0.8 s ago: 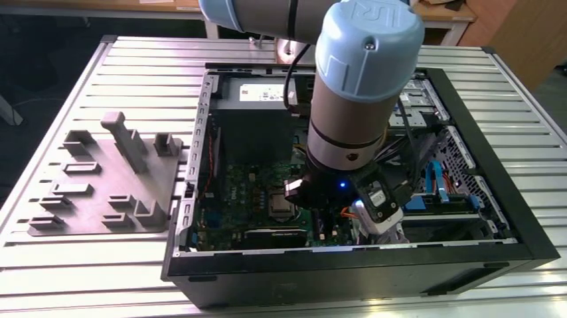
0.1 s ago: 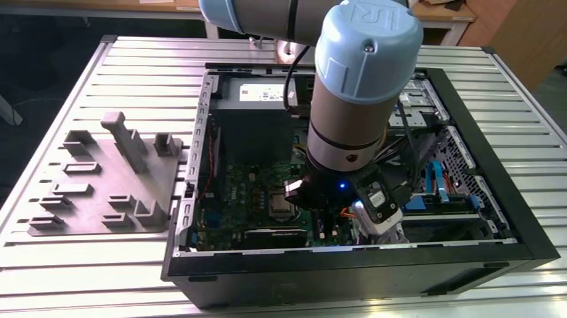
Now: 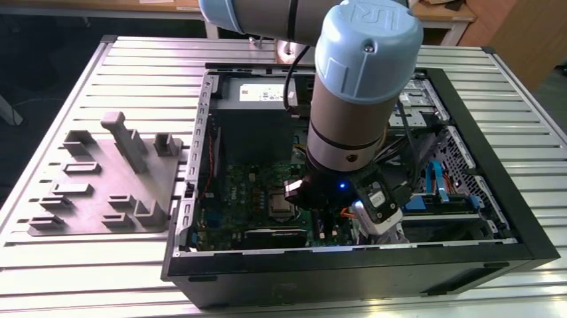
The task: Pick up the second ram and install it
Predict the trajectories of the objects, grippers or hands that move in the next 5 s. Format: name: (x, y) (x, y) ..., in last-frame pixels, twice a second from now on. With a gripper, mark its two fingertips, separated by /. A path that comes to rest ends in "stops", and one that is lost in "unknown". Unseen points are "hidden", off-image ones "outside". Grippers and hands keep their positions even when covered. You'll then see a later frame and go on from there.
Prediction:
gripper: (322, 214)/(322, 214) (322, 215)/(321, 215) (322, 215)/(321, 215) (322, 213)/(322, 213) (323, 210)/(323, 210) (323, 209)/(323, 209) (323, 206)/(323, 206) (322, 198)/(322, 198) (321, 193)/(321, 193) (322, 190)/(322, 190) (322, 188)/(322, 188)

